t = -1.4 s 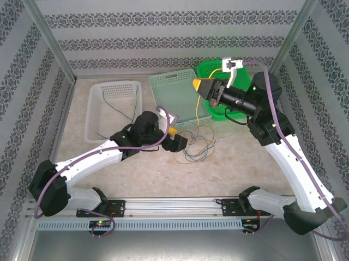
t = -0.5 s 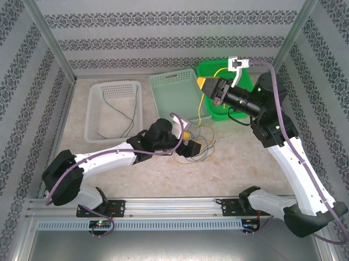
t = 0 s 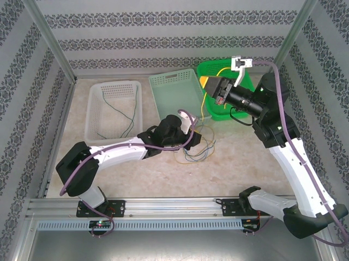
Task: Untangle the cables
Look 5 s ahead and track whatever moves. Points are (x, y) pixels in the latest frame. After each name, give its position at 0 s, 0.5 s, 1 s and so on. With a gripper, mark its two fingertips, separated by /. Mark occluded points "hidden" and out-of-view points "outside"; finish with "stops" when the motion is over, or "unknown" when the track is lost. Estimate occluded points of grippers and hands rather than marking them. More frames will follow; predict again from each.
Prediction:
yellow cable: (205, 99) (212, 96) (220, 94) (225, 93) (221, 95) (222, 93) stops
blue cable: (193, 142) (185, 133) (177, 123) (171, 113) (170, 101) (173, 99) (180, 101) (177, 103) stops
robot's left gripper: (200, 135)/(202, 136) (187, 120)/(187, 120) (177, 103)/(177, 104) (170, 106)/(171, 106) (172, 94)/(173, 94) (177, 84)/(177, 84) (182, 83)/(185, 84) (169, 96)/(186, 99) (165, 101)/(182, 105) (160, 116)/(177, 120) (162, 121)/(179, 125)
robot's right gripper: (201, 79)/(202, 79) (217, 82)/(217, 82) (225, 78)/(225, 78) (217, 81)/(224, 83) (215, 88)/(229, 93) (210, 96)/(223, 101) (205, 131)/(217, 133) (209, 137)/(218, 140) (209, 140)/(216, 142) (212, 140)/(213, 140) (215, 134)/(215, 134)

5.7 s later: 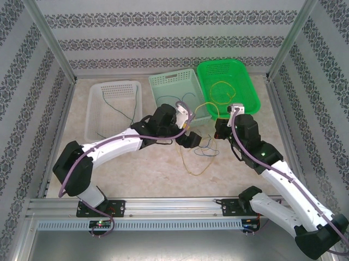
long yellow cable: (208, 127) (219, 122) (225, 119) (231, 116) (233, 113) (232, 109) (227, 112) (219, 112) (220, 111) (224, 111) (225, 111)
short dark blue cable: (199, 145) (201, 142) (207, 142) (210, 148) (205, 147) (206, 145) (206, 145) (205, 156) (207, 162) stops
yellow cable: (197, 158) (197, 157) (197, 156) (197, 156) (193, 154) (191, 152) (194, 154) (194, 156) stops
robot's left gripper: (189, 128)/(201, 139) (196, 138)/(202, 143) (197, 143)/(197, 144) (199, 151)/(199, 152) (194, 149)/(203, 156) (180, 138)/(195, 149) (171, 133)/(186, 146) (184, 128)/(196, 143) (196, 134)/(205, 148) (200, 139)/(205, 148) (190, 135)/(200, 149)
robot's right gripper: (218, 120)/(218, 120) (231, 114)/(231, 114) (235, 115)/(236, 115) (239, 114)/(239, 115) (242, 110)/(242, 110) (245, 99)/(246, 99) (243, 102)/(244, 102) (231, 103)/(231, 103) (233, 98)/(233, 99) (237, 101)/(238, 101) (238, 101)/(238, 101)

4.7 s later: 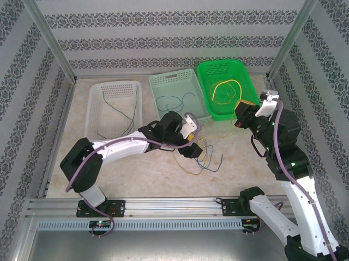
long yellow cable: (225, 111) (225, 111) (228, 109) (232, 107) (235, 104) (236, 102) (233, 102) (231, 101) (238, 98) (247, 85) (255, 74)
long blue cable: (197, 149) (197, 148) (197, 148) (199, 146) (200, 143) (200, 142) (198, 143) (195, 141) (198, 139) (187, 128) (174, 118)
yellow cable: (193, 157) (193, 157) (193, 157) (193, 157) (193, 157) (193, 157) (193, 157) (193, 157) (193, 156) (189, 152) (186, 149)
robot's left gripper: (194, 139)/(202, 151) (188, 139)/(198, 151) (187, 146)/(194, 157) (189, 146)/(196, 157) (191, 147)/(193, 149) (181, 139)/(191, 153) (188, 136)/(199, 151) (200, 133)/(206, 140) (196, 139)/(197, 140) (177, 141)/(177, 141) (140, 141)/(141, 141)
robot's right gripper: (238, 102)/(239, 102) (239, 101)/(239, 101) (242, 100)/(242, 100) (242, 98)/(242, 98) (246, 95)/(247, 95) (253, 85)/(253, 85) (251, 85)/(251, 85) (249, 84)/(249, 84) (258, 77)/(259, 77) (272, 60)/(273, 60) (285, 52)/(286, 52)

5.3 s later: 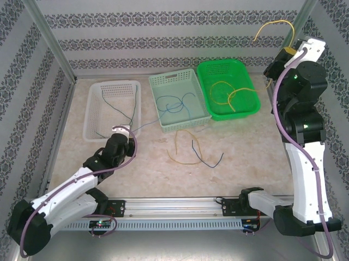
long yellow cable: (261, 70) (255, 64) (243, 71) (238, 83) (235, 93) stops
long blue cable: (166, 115) (151, 135) (154, 140) (154, 140) (155, 139) (156, 133) (158, 127) (159, 127) (160, 129) (162, 112) (171, 81)
robot's left gripper: (131, 138)/(132, 138) (129, 140)/(129, 140) (130, 141)/(131, 141) (131, 143)/(131, 143) (134, 141)/(134, 141) (141, 125)/(142, 126) (146, 122)/(146, 122) (148, 117)/(148, 117) (148, 117)/(149, 118) (124, 111)/(144, 118) (136, 121)/(154, 128)
robot's right gripper: (287, 50)/(288, 50) (277, 43)/(277, 43) (265, 52)/(265, 53) (247, 65)/(247, 65) (234, 77)/(249, 79) (206, 78)/(220, 77) (162, 109)/(169, 102) (152, 121)/(157, 112) (150, 124)/(152, 120) (161, 101)/(161, 101) (169, 68)/(169, 68)

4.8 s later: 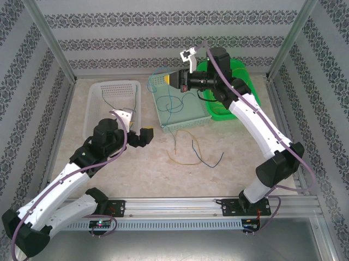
long blue cable: (164, 98) (181, 61) (190, 55) (179, 94) (177, 98) stops
short dark blue cable: (207, 158) (207, 158) (207, 158) (207, 158) (207, 158) (207, 158) (205, 157) (204, 156) (198, 152) (191, 148) (189, 148)
yellow cable: (186, 148) (186, 148) (186, 148) (186, 148) (186, 148) (186, 148) (185, 147) (184, 146) (179, 146) (172, 148) (171, 147)
robot's left gripper: (133, 121)/(152, 128) (135, 122)/(153, 129) (132, 123)/(151, 130) (129, 125)/(148, 131) (132, 127)/(151, 132) (149, 149)/(165, 151) (161, 154)/(174, 154) (174, 151)/(174, 151) (167, 134)/(167, 134) (160, 135)/(161, 136) (159, 133)/(159, 134)
robot's right gripper: (165, 79)/(166, 79) (191, 27)/(192, 27) (192, 28)/(192, 28) (185, 85)/(186, 86) (182, 83)/(193, 85) (191, 93)/(202, 94) (197, 101)/(209, 102) (201, 101)/(214, 102) (196, 116)/(207, 116) (195, 135)/(206, 134) (188, 151)/(199, 147)

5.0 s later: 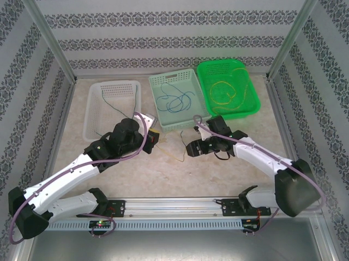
short dark blue cable: (189, 148) (187, 145) (192, 139) (189, 117) (191, 99) (188, 103) (185, 104) stops
yellow cable: (171, 147) (170, 146) (172, 145) (169, 148) (169, 153) (171, 155) (175, 157) (176, 162) (176, 166) (176, 166) (171, 161)
robot's left gripper: (159, 133)/(159, 134) (157, 132)/(158, 132) (153, 133)/(154, 134) (155, 139)/(155, 139) (155, 148)/(156, 149) (156, 147)/(157, 148) (159, 146)/(159, 147) (161, 149)/(161, 149) (160, 150)/(160, 151) (158, 149)/(158, 150) (147, 139)/(148, 140)
robot's right gripper: (188, 150)/(199, 147) (187, 152)/(192, 150) (191, 144)/(191, 144) (192, 130)/(193, 130) (189, 92)/(189, 92) (183, 100)/(192, 102) (183, 128)/(191, 126) (181, 143)/(188, 136) (180, 150)/(186, 143) (180, 155)/(186, 148) (186, 147)/(186, 147)

